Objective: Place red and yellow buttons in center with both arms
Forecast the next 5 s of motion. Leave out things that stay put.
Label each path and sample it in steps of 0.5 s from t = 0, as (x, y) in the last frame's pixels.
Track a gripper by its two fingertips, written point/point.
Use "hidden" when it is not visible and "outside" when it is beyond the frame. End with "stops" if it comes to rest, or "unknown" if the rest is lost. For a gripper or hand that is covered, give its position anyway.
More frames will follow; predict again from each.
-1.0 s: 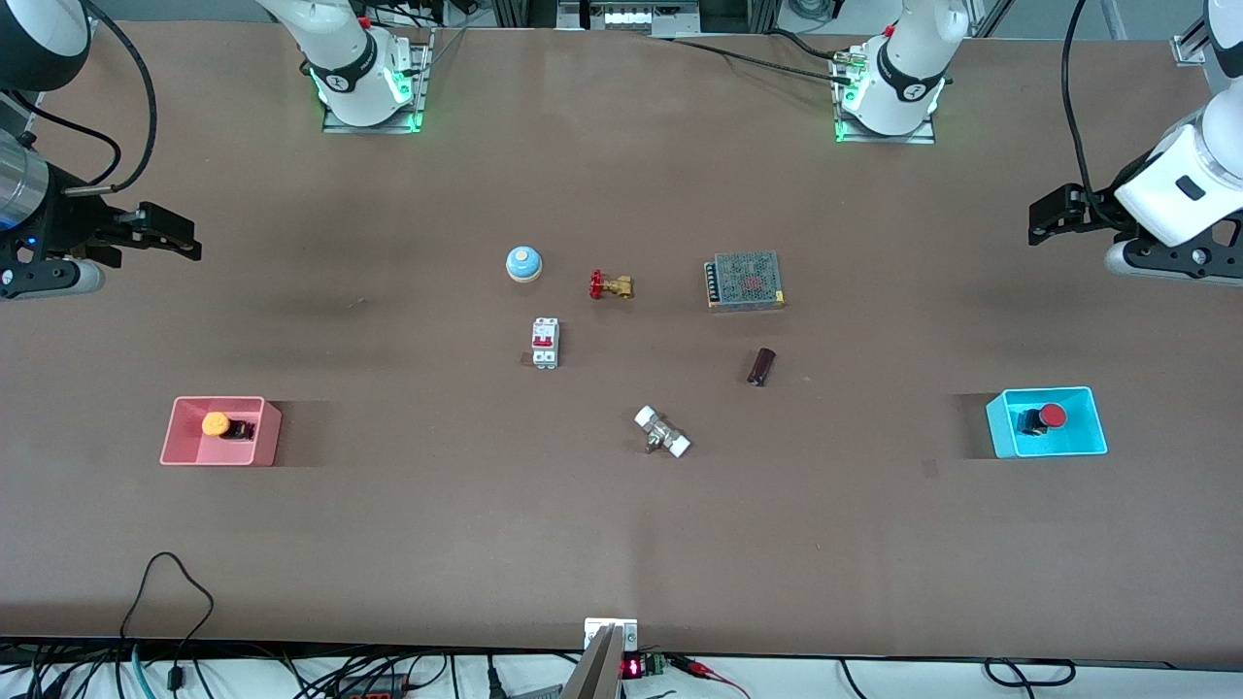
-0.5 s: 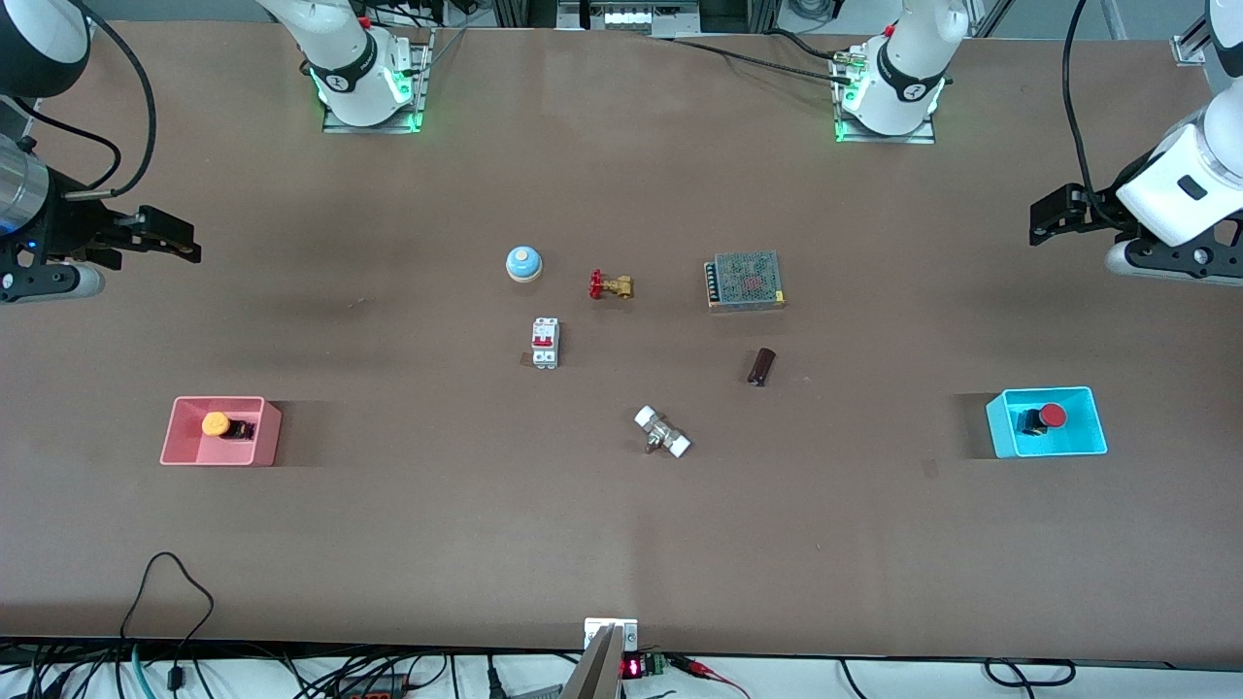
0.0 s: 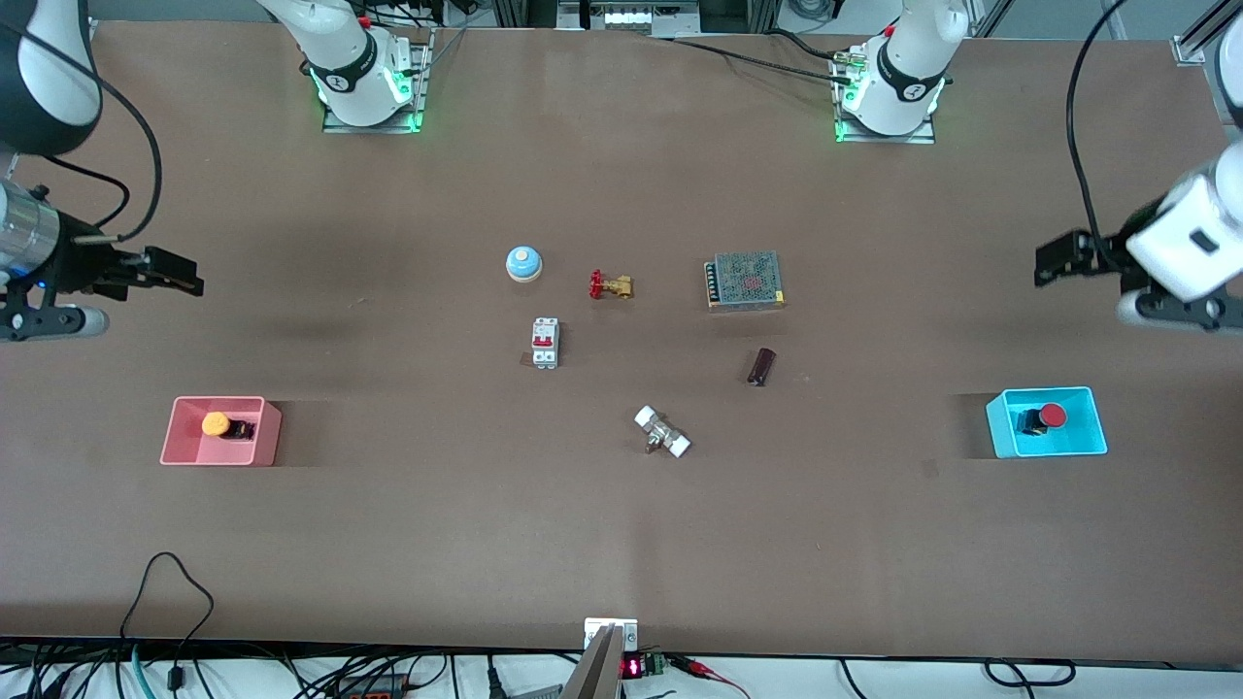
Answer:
red push button: (1045, 417) (1045, 417) (1045, 417) (1045, 417) (1045, 417) (1045, 417) (1045, 417) (1045, 417) (1087, 410) (995, 383) (903, 365)
robot's left gripper: (1039, 281)/(1118, 289) (1093, 356)/(1165, 354) (1061, 423)/(1123, 424) (1035, 421)/(1093, 421) (1020, 423)/(1075, 424) (1017, 420)/(1068, 421) (1020, 425)/(1054, 425) (1028, 428)/(1048, 428) (1065, 422)/(1088, 423) (1001, 381)/(1024, 380) (881, 378)/(901, 375)
robot's right gripper: (126, 293)/(196, 289) (132, 344)/(197, 343) (146, 399)/(207, 397) (168, 421)/(226, 419) (175, 423)/(230, 422) (182, 429)/(237, 427) (186, 430)/(241, 427) (193, 431)/(248, 427) (198, 430)/(247, 427) (216, 429)/(239, 428) (210, 429)/(232, 426)

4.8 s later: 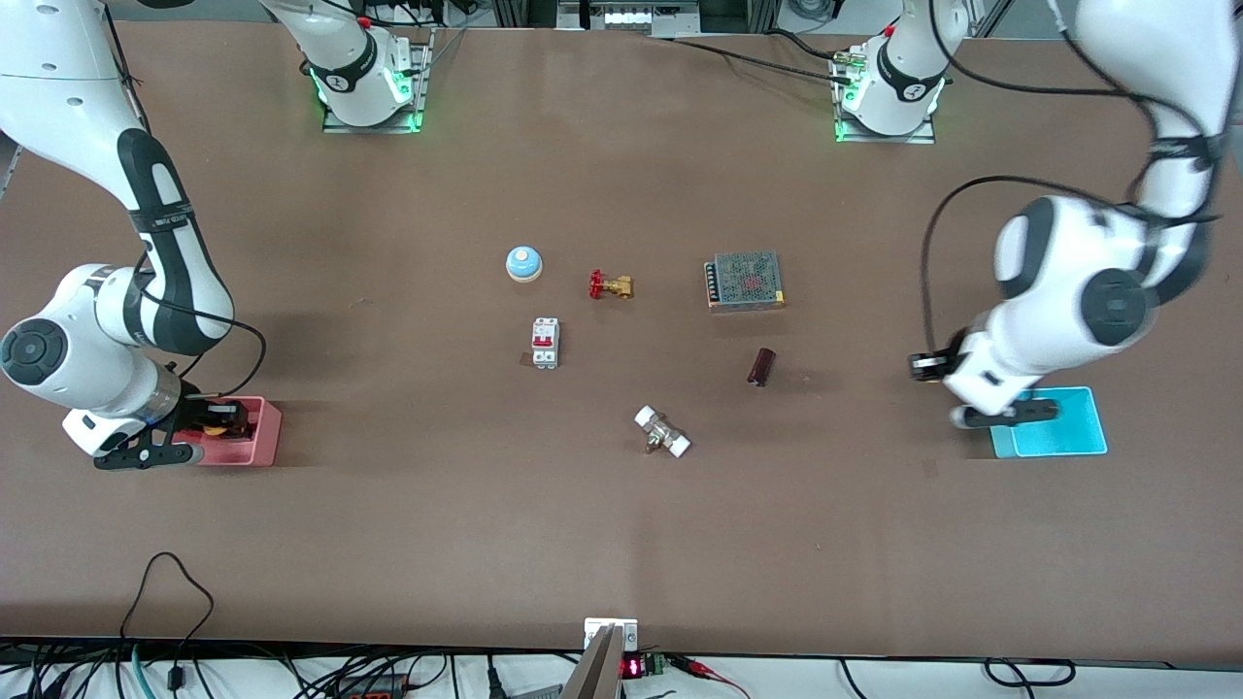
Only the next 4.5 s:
yellow push button: (227, 425) (204, 401) (321, 381) (388, 377) (398, 384) stops
red push button: (930, 365) (846, 365) (834, 362) stops
robot's left gripper: (917, 374)/(939, 371) (835, 376)/(853, 373) (814, 370)/(838, 366) (810, 379)/(858, 371) (858, 358)/(916, 355) (956, 330)/(1028, 334) (1015, 295)/(1098, 304) (1046, 263)/(1132, 278) (1052, 253)/(1134, 268) (1049, 251)/(1130, 266)
robot's right gripper: (216, 430)/(238, 428) (196, 403)/(220, 399) (336, 375)/(358, 373) (382, 385)/(402, 383) (386, 387)/(406, 385) (379, 388)/(411, 385) (333, 401)/(387, 398) (247, 367)/(306, 364) (144, 303)/(213, 304) (132, 292)/(202, 293)

